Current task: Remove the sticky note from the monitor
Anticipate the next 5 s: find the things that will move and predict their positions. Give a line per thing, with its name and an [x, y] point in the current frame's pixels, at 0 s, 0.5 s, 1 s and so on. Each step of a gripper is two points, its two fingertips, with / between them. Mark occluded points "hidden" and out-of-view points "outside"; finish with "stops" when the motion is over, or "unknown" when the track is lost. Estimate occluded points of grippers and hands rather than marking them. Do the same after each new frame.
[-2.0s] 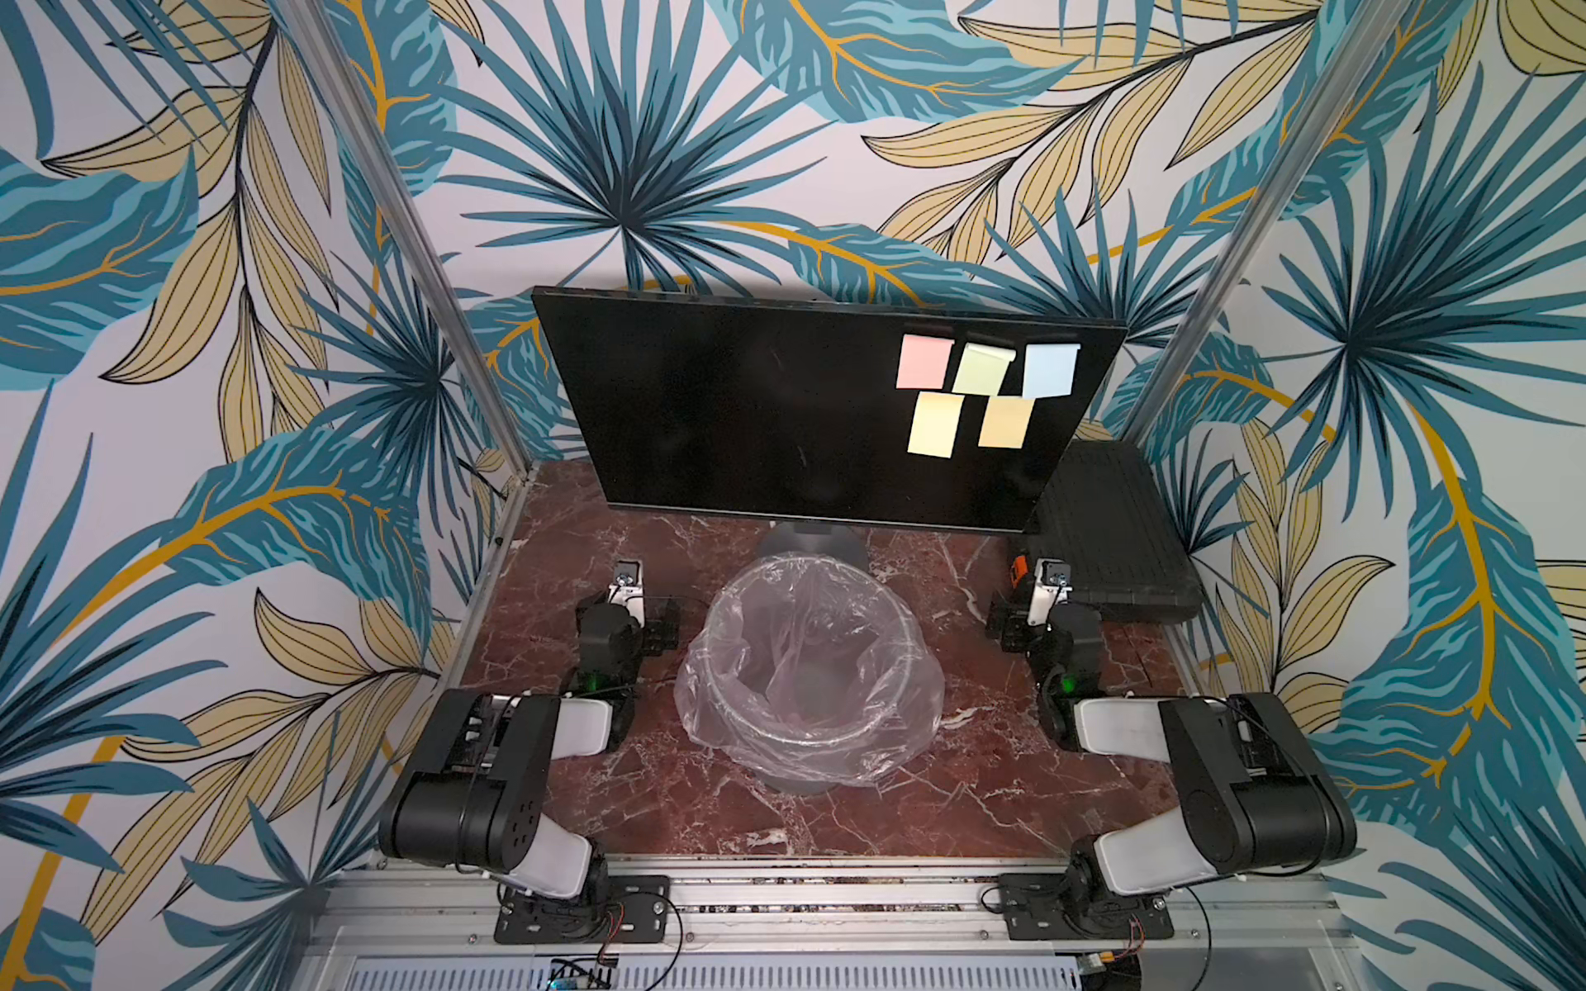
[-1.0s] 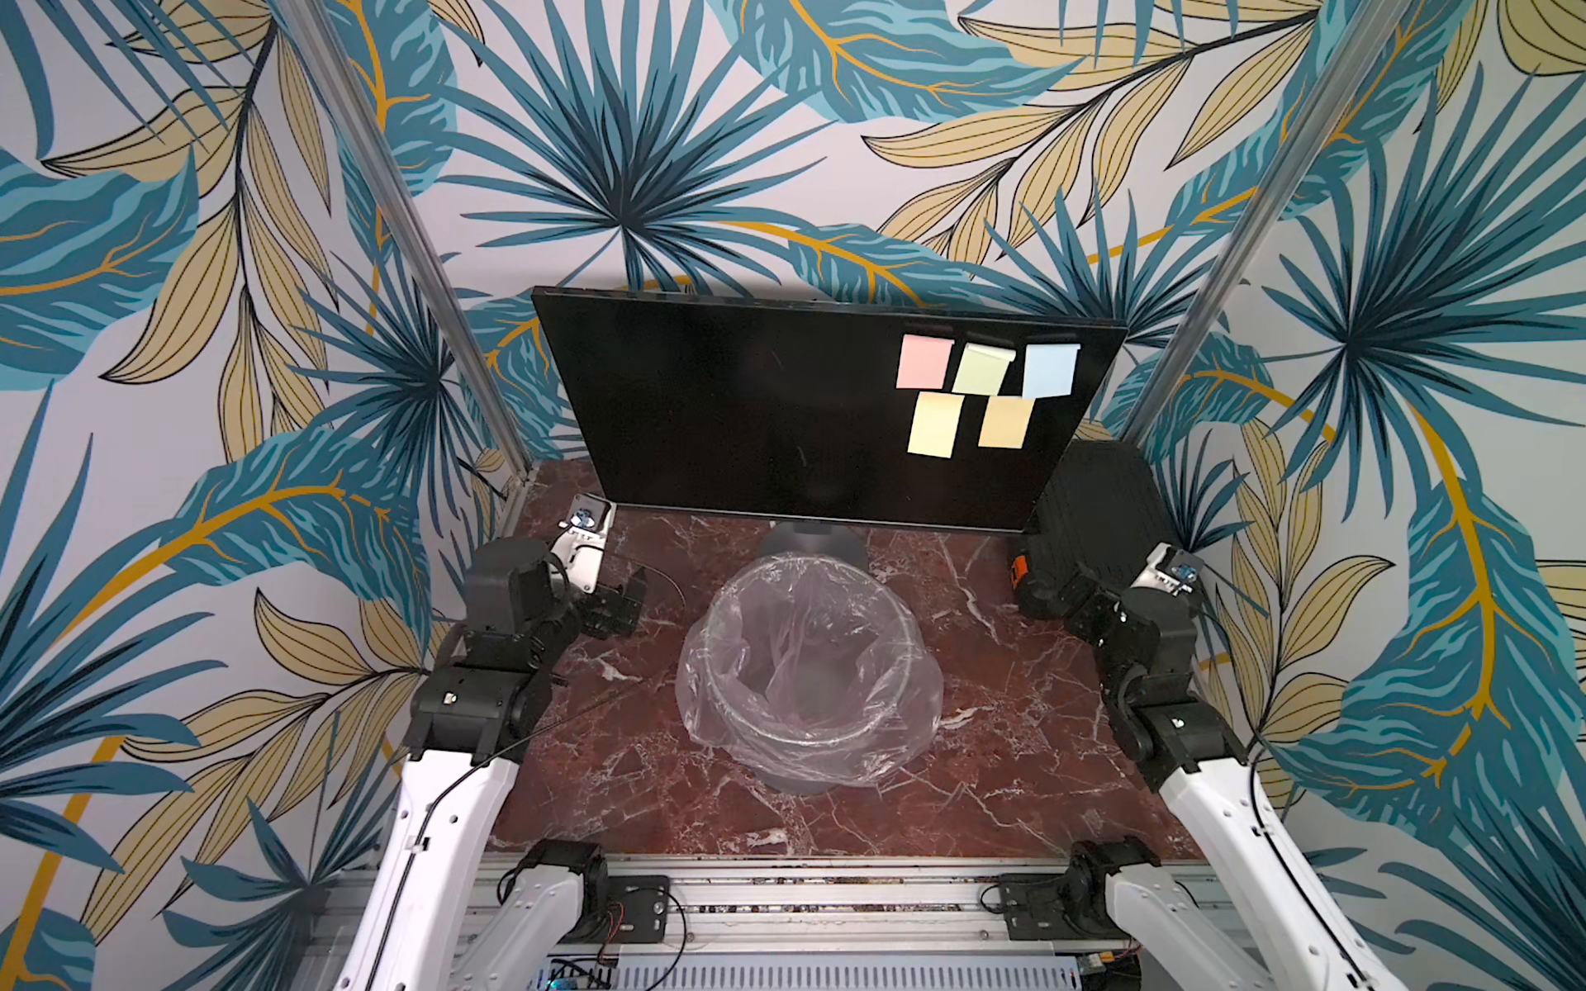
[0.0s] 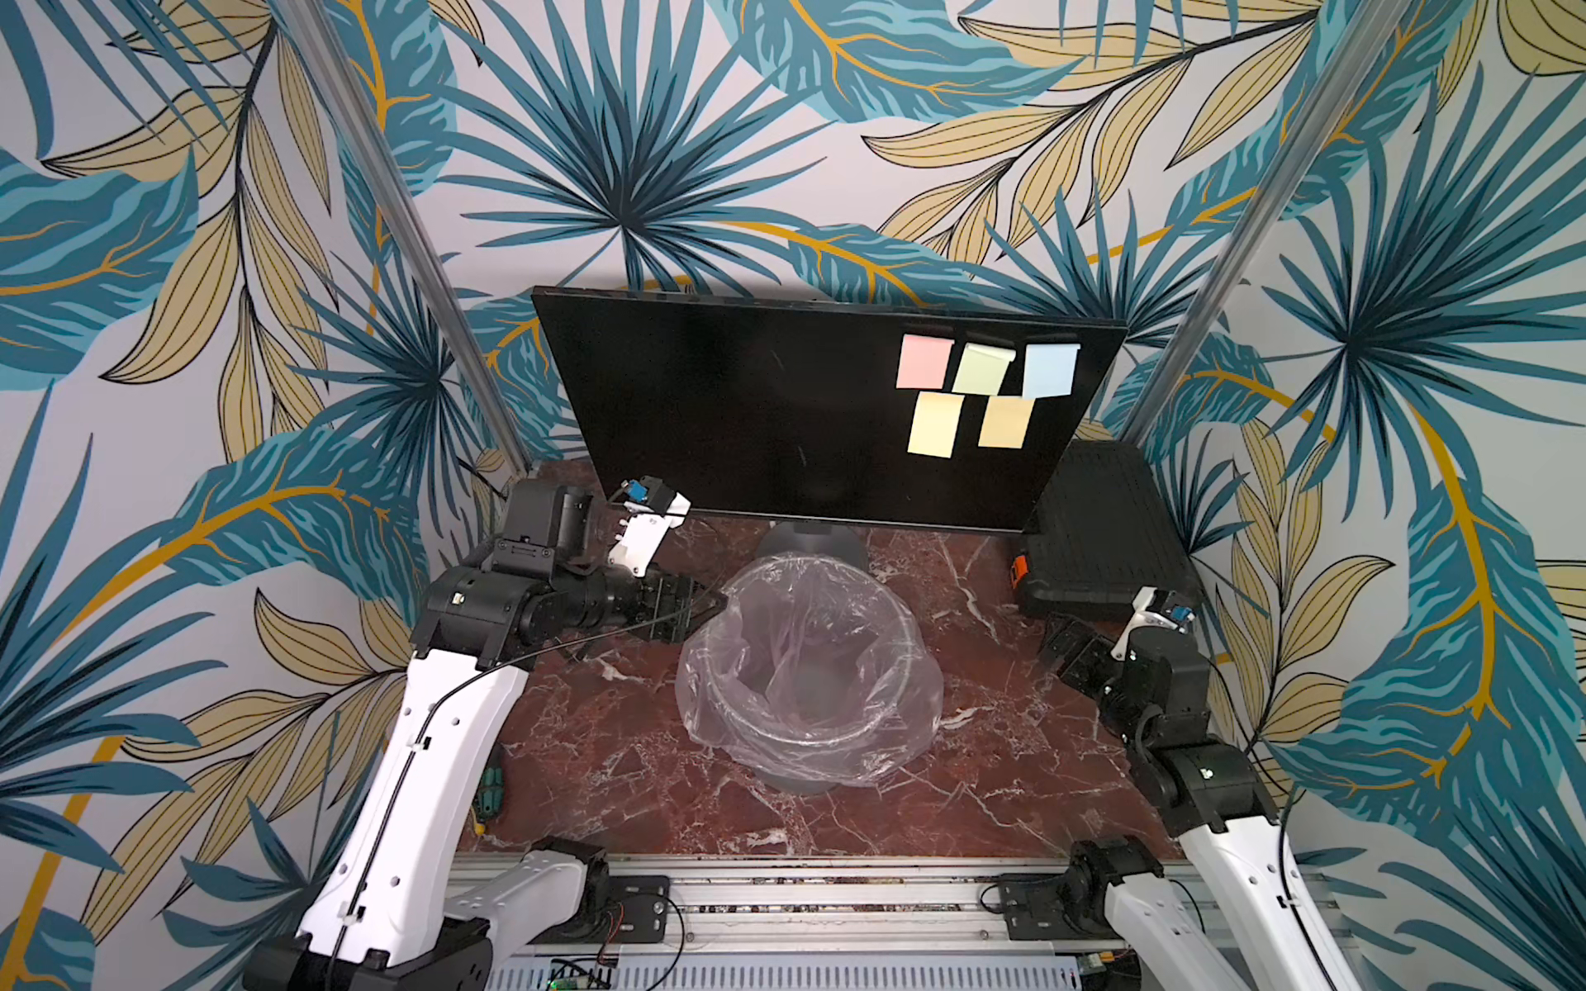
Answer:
robot's left gripper: [683, 585]/[725, 602] [706, 594]/[746, 618] [713, 595]/[748, 617] stops
robot's right gripper: [1051, 617]/[1111, 652] [1055, 616]/[1115, 651] [1077, 570]/[1133, 604] [1062, 480]/[1099, 518] [1061, 439]/[1090, 481] [1053, 399]/[1069, 439] [1044, 383]/[1055, 414] [1045, 374]/[1054, 401] [1047, 372]/[1054, 395] stops

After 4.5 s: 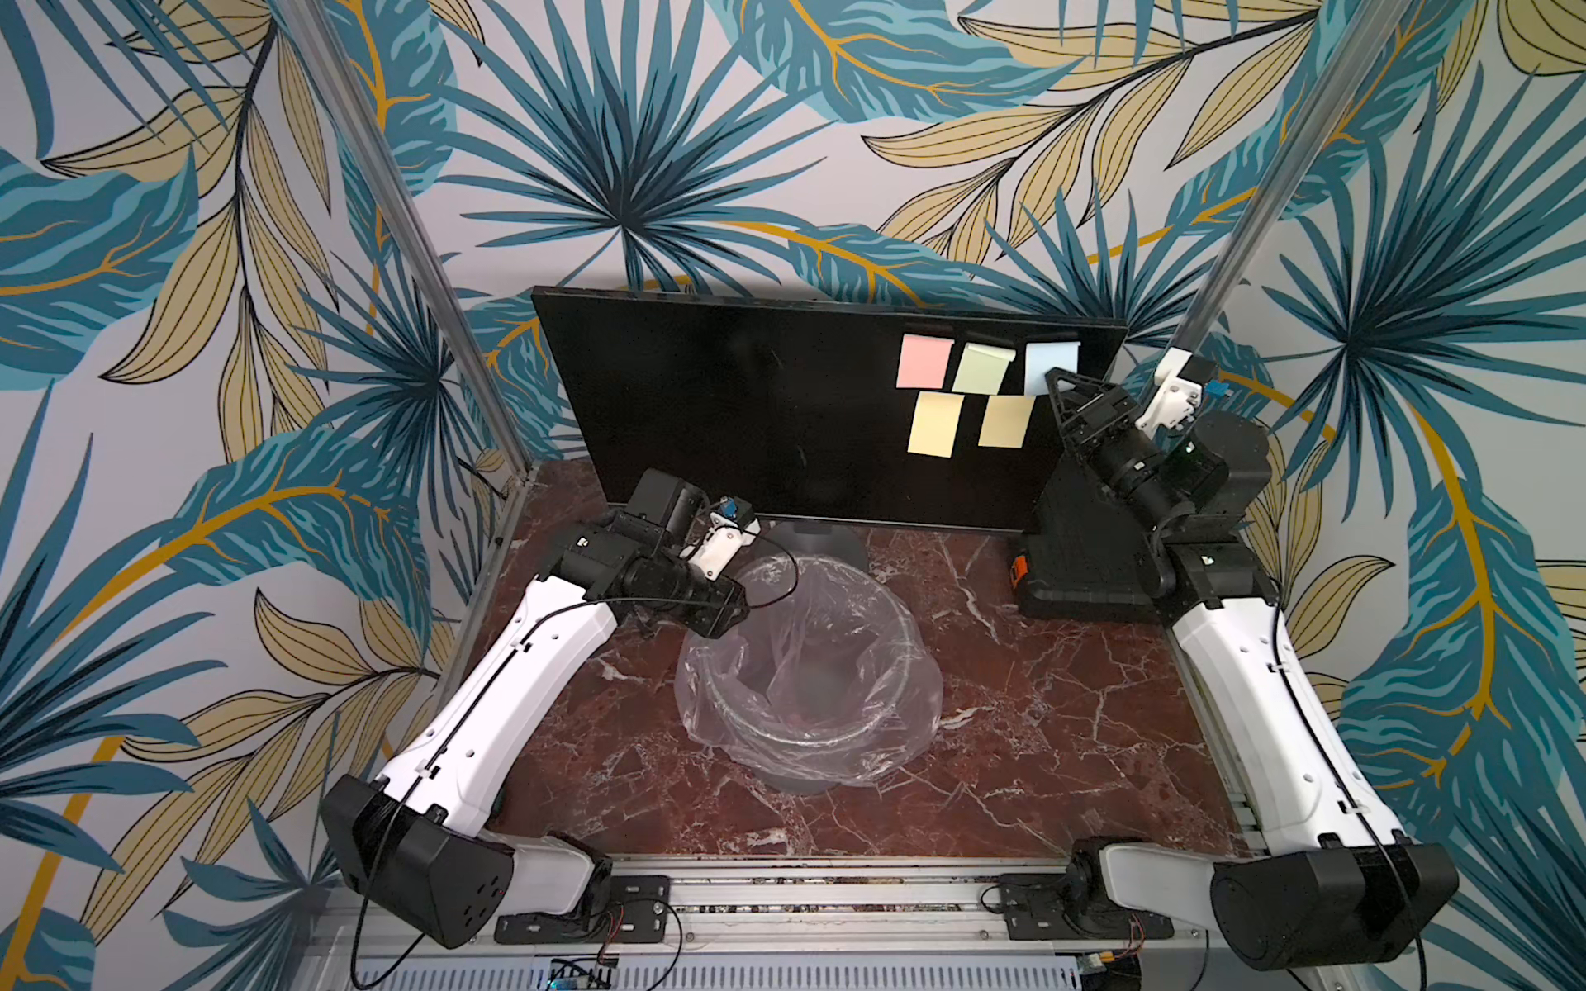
blue sticky note: [1051, 369] [1052, 369] [1057, 366] [1058, 383] [973, 501] [822, 624] hidden hidden hidden hidden hidden
green sticky note: [981, 369] [981, 369] [981, 369] [981, 369] [981, 369] [981, 369] [981, 369] [981, 369] [981, 369] [981, 382] [980, 476]
robot's right gripper: [1051, 373]/[1057, 392] [1056, 370]/[1060, 388] [1063, 373]/[1063, 376] [1097, 367]/[1097, 368] [995, 505]/[996, 505] [824, 622]/[828, 620] [813, 620]/[853, 595] [922, 521]/[965, 518] [992, 410]/[1026, 427] [972, 385]/[1001, 403] [975, 373]/[1002, 390]

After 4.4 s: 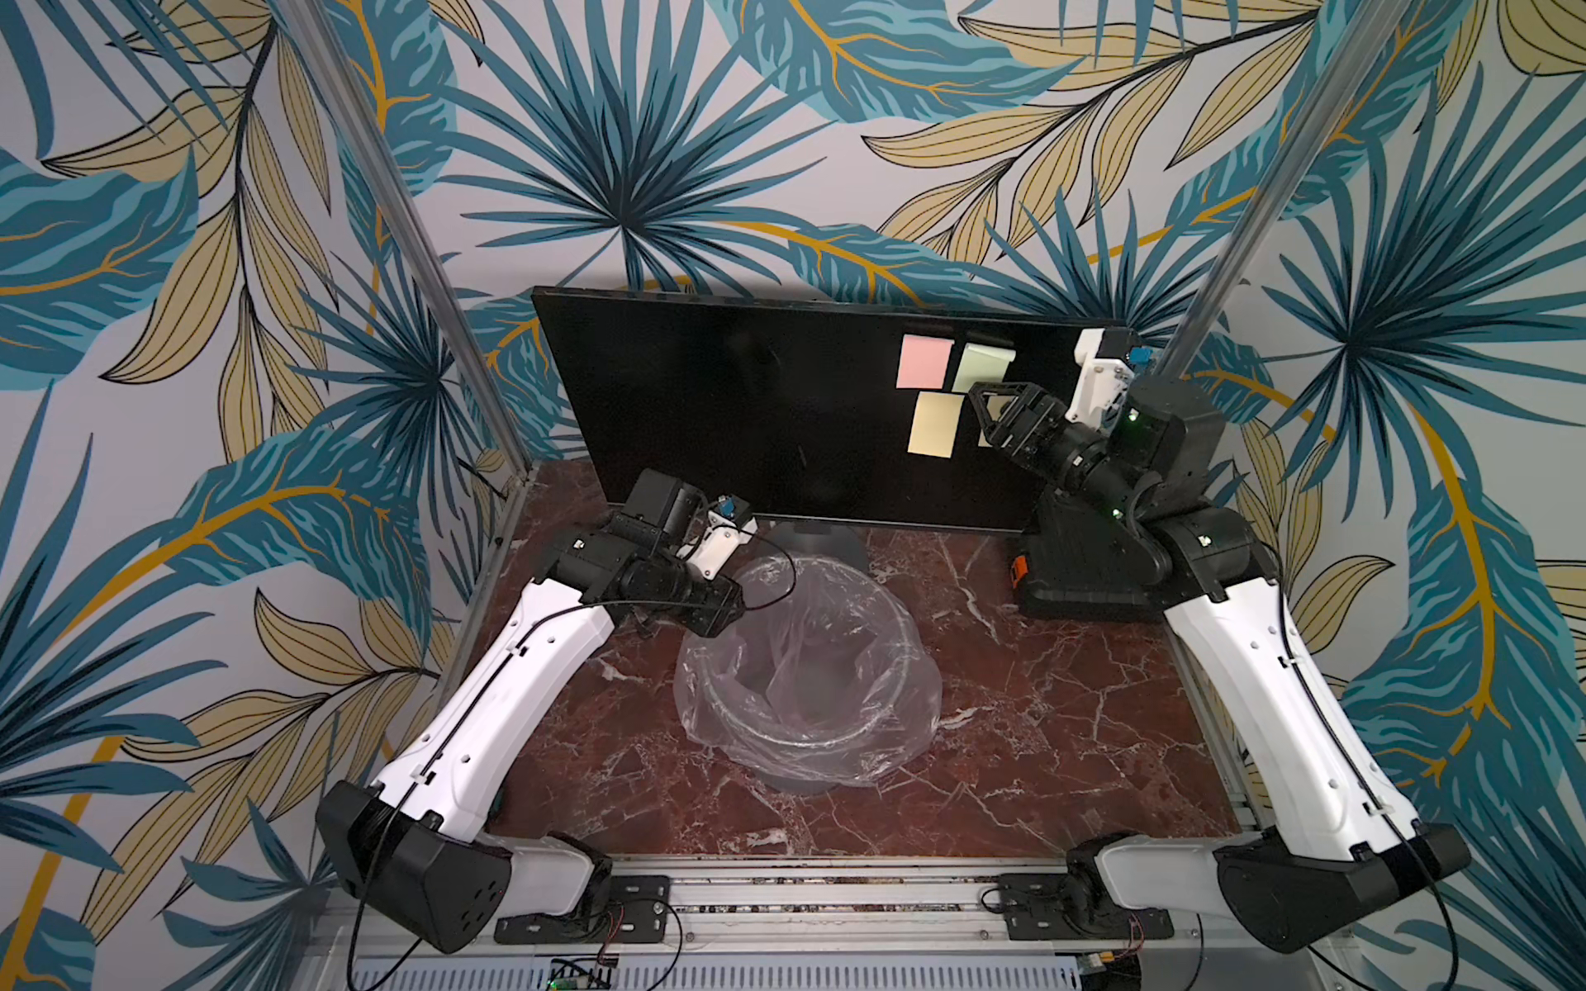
green sticky note: [981, 369] [981, 464] [980, 558] [980, 635] [983, 641] [987, 647] hidden hidden hidden hidden [960, 609]
robot's right gripper: [974, 388]/[1003, 407] [976, 374]/[1004, 392] [965, 373]/[994, 389] [965, 380]/[995, 396] [1003, 451]/[1035, 462] [998, 616]/[1036, 633] [992, 639]/[1027, 655] [990, 633]/[1013, 642] [1005, 629]/[1006, 630] [1026, 619]/[1028, 619] [996, 589]/[996, 589]

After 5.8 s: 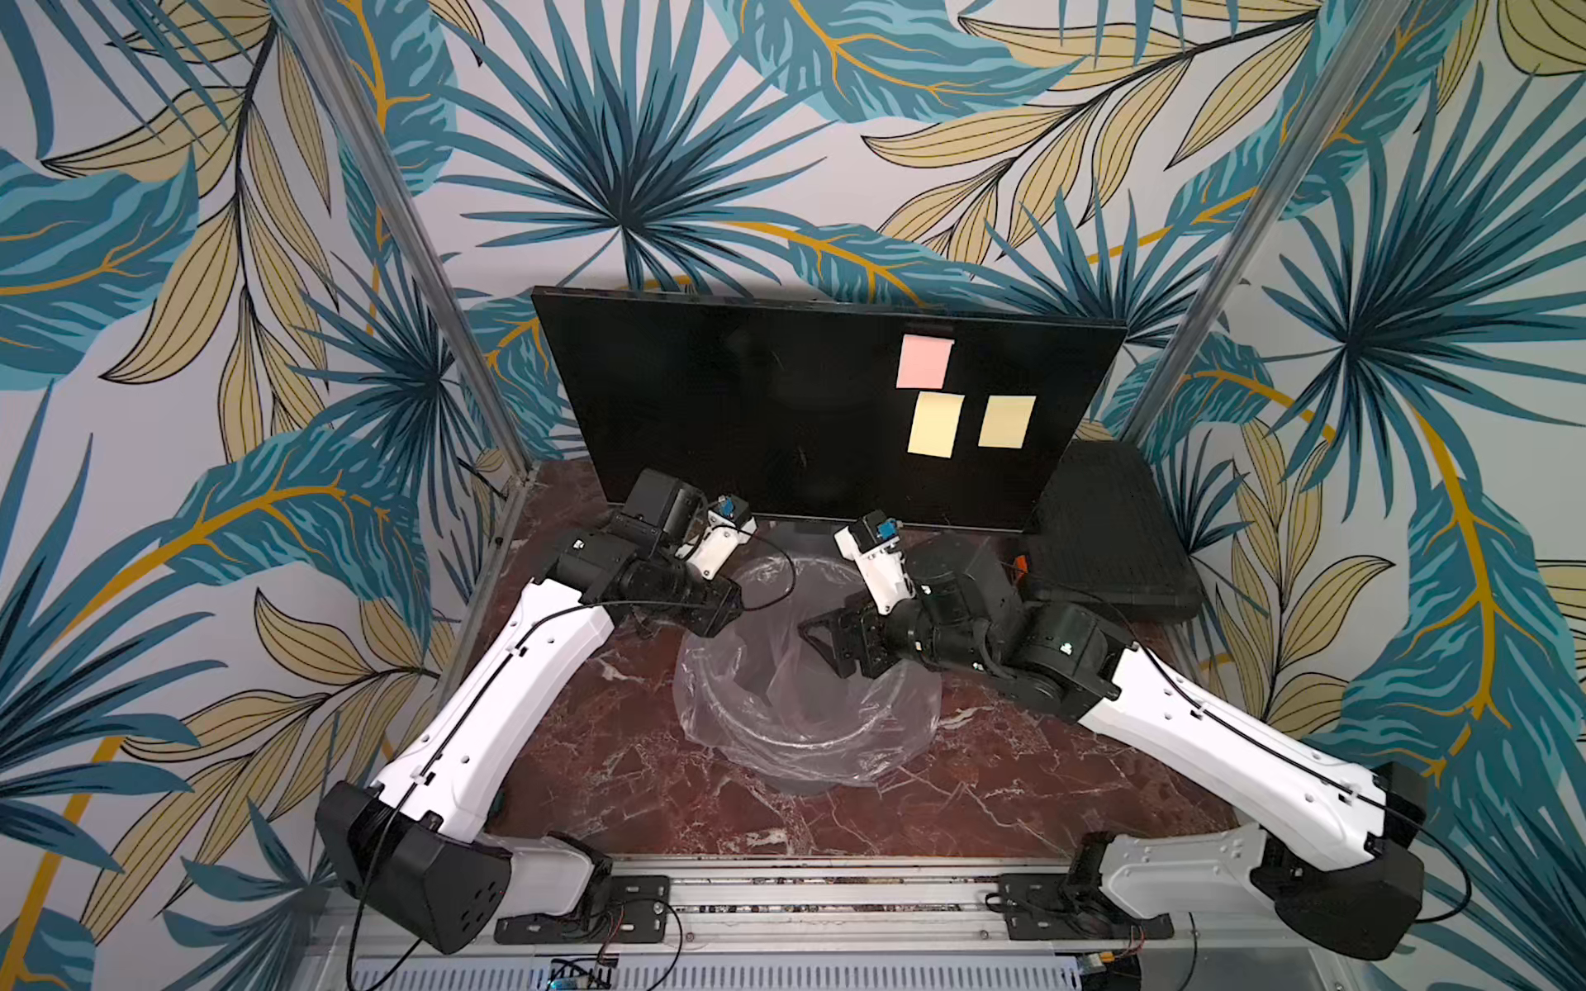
bin lined with clear plastic bag: [808, 669] [808, 669] [808, 669] [808, 669] [808, 669] [808, 669] [808, 669] [803, 671] [792, 675] [773, 681] [722, 692]
robot's left gripper: [714, 594]/[739, 610] [714, 594]/[739, 610] [714, 594]/[739, 610] [714, 594]/[739, 610] [714, 594]/[739, 610] [714, 591]/[740, 607] [714, 591]/[740, 607] [714, 591]/[740, 607] [717, 593]/[735, 604] [706, 598]/[711, 601] [640, 613]/[645, 617]
robot's right gripper: [800, 629]/[845, 603] [868, 549]/[915, 540] [934, 399]/[972, 414] [913, 386]/[950, 399] [905, 379]/[947, 391] [906, 369]/[948, 382] [900, 369]/[941, 382] [897, 369]/[937, 381] [894, 371]/[932, 382] [944, 446]/[979, 449] [860, 623]/[901, 612]

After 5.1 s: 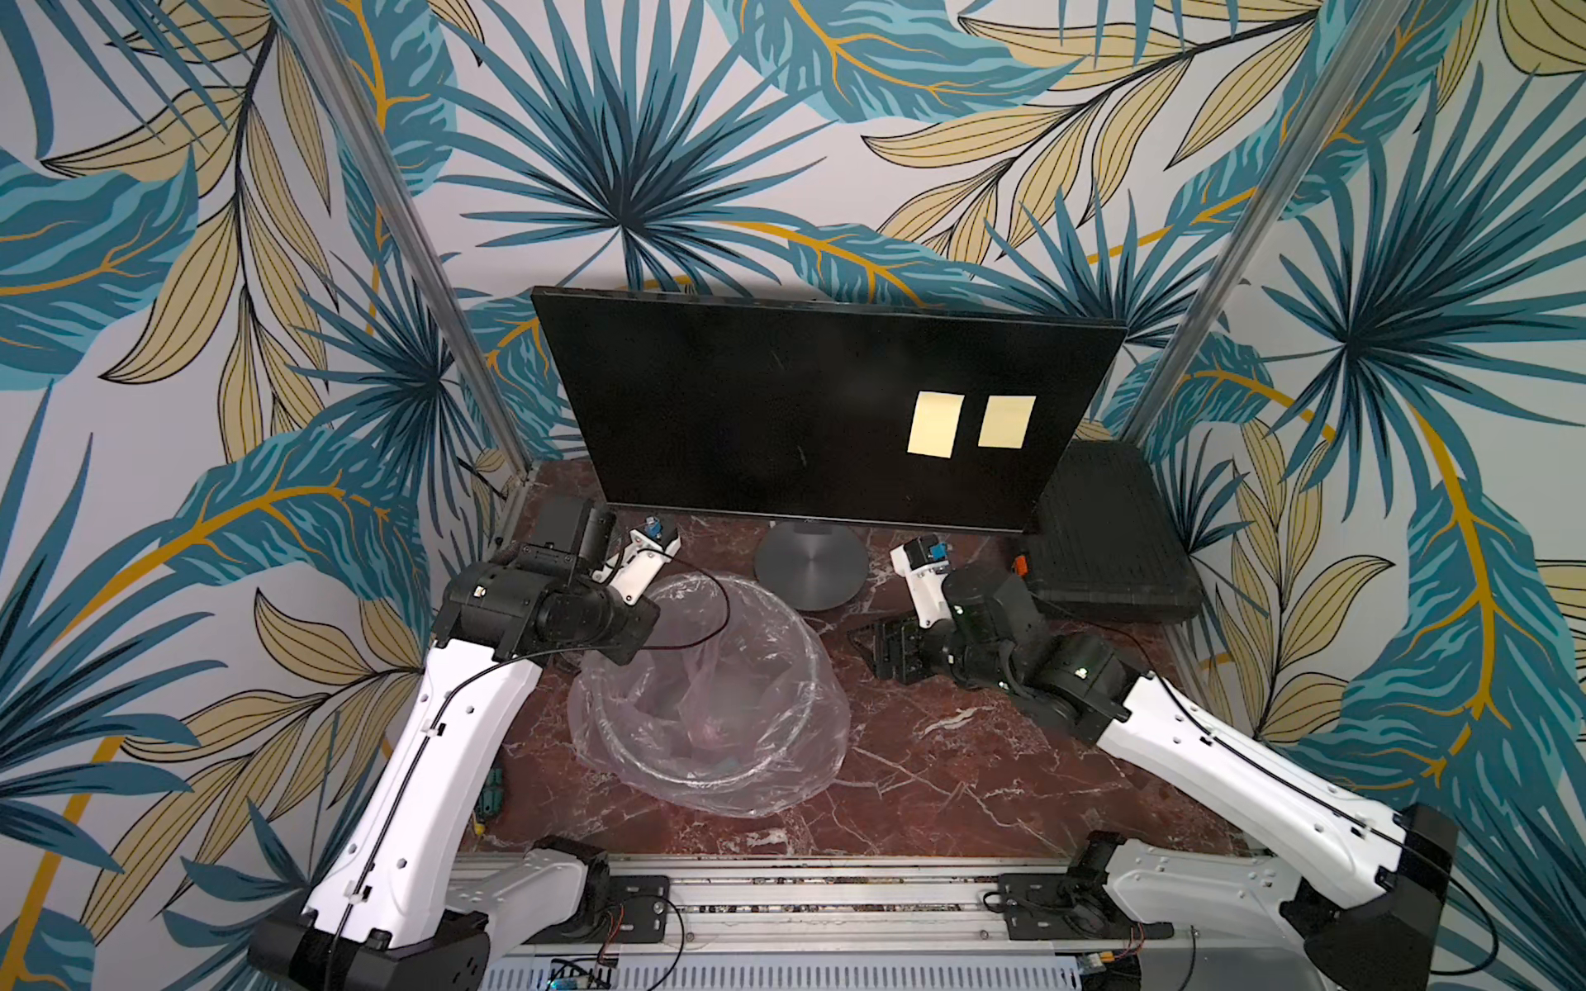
pink sticky note: hidden hidden hidden hidden hidden hidden hidden [875, 602] [783, 646] [743, 688] hidden
bin lined with clear plastic bag: [711, 694] [689, 686] [672, 684] [672, 684] [672, 684] [672, 684] [679, 687] [710, 694] [738, 705] stops
robot's left gripper: [636, 614]/[642, 618] [608, 616]/[614, 620] [589, 617]/[596, 620] [592, 616]/[598, 620] [593, 616]/[599, 620] [594, 616]/[600, 620] [605, 614]/[611, 617] [651, 609]/[657, 612] [695, 614]/[700, 617] [689, 623]/[707, 637] [672, 573]/[723, 618]
robot's right gripper: [848, 635]/[891, 623] [790, 655]/[838, 646] [751, 644]/[796, 638] [748, 659]/[794, 651] [756, 659]/[789, 651] [786, 657]/[793, 655] [831, 648]/[833, 648] [885, 631]/[887, 630] [745, 688]/[751, 680] [748, 721]/[777, 683] [754, 734]/[781, 695]

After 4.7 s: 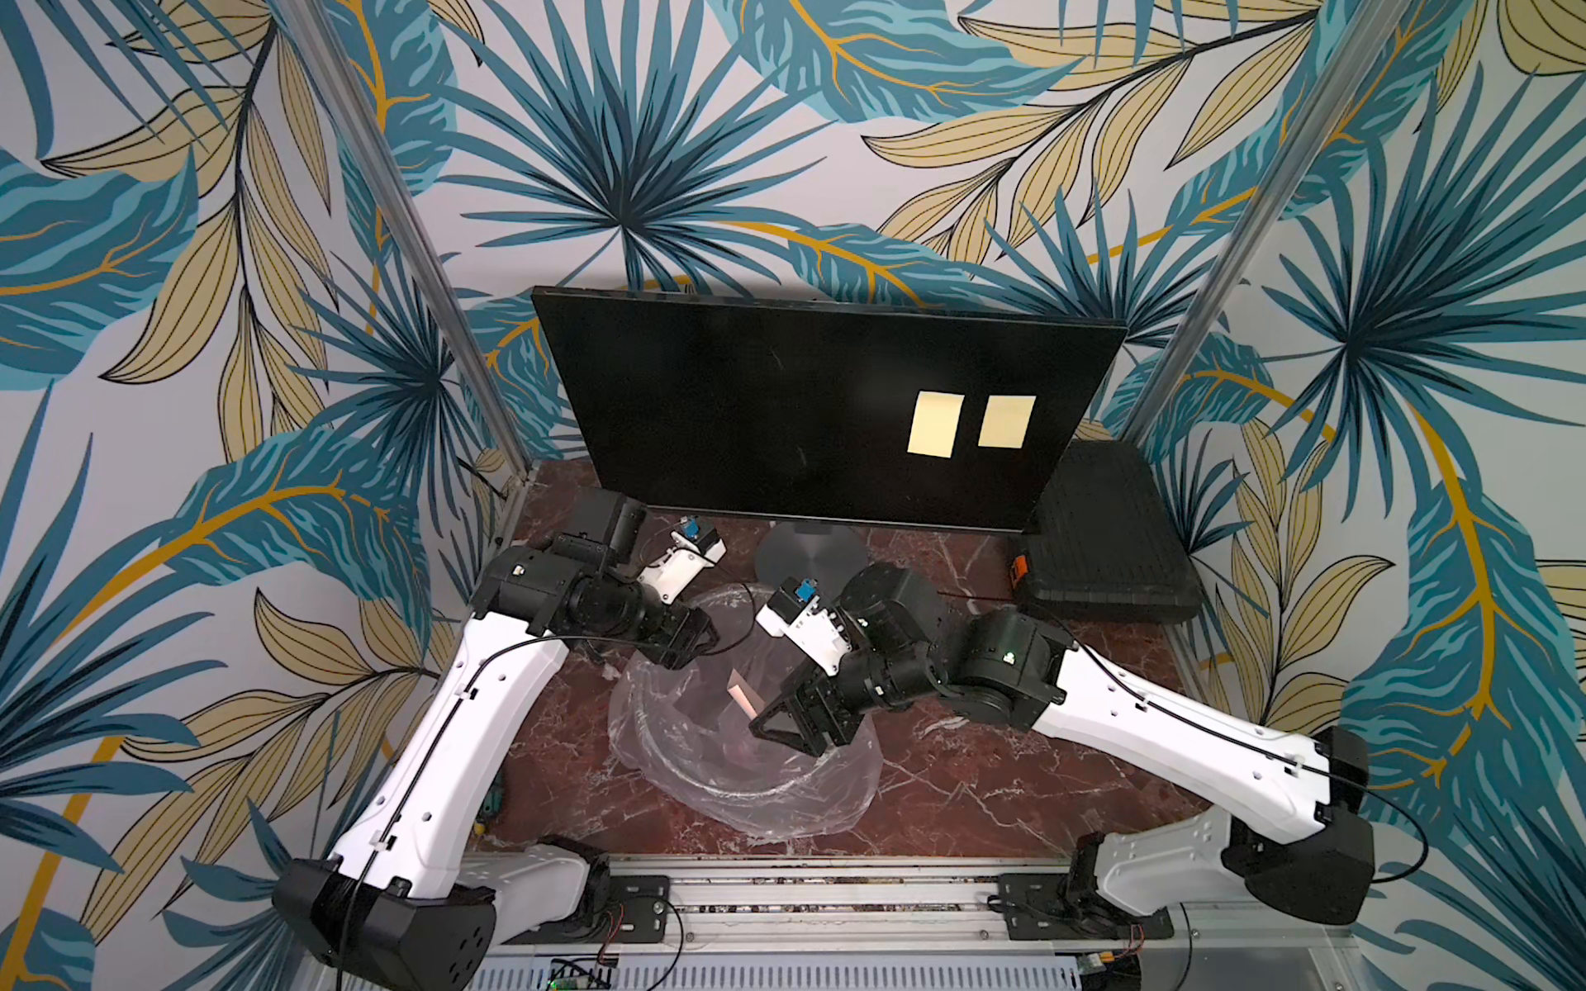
robot's left gripper: [682, 614]/[716, 641] [662, 552]/[716, 606] [664, 574]/[713, 633] [651, 603]/[693, 637] [665, 610]/[695, 631] stops
robot's right gripper: [753, 730]/[782, 691] [753, 736]/[779, 698] [756, 705]/[782, 669] [933, 547]/[974, 543] [988, 467]/[1029, 490] [991, 428]/[1015, 460] [990, 413]/[1012, 445] [989, 418]/[1013, 451] [993, 417]/[1014, 447] [1000, 410]/[1015, 434] [1011, 417]/[1012, 418]

